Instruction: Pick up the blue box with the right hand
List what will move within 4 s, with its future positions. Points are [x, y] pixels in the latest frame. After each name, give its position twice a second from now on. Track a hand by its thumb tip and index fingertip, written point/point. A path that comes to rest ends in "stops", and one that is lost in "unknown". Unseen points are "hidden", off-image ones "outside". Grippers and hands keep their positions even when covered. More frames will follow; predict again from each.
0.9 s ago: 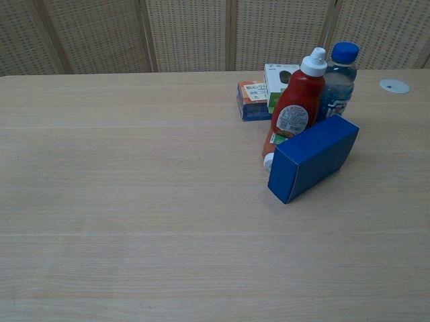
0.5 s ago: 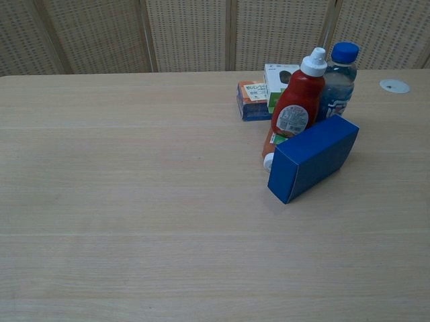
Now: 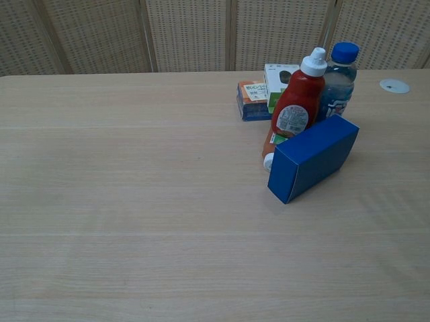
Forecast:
blue box: [312, 159] [312, 159] [312, 159] [312, 159] [317, 162] [333, 158] [363, 106] [385, 29] [391, 0]
right robot hand: outside [362, 156]/[323, 100] [312, 160]/[277, 115] [306, 162]/[273, 121] [312, 167]/[281, 135] [334, 165]/[304, 139] [372, 112]/[341, 79] [396, 56]/[365, 17] outside

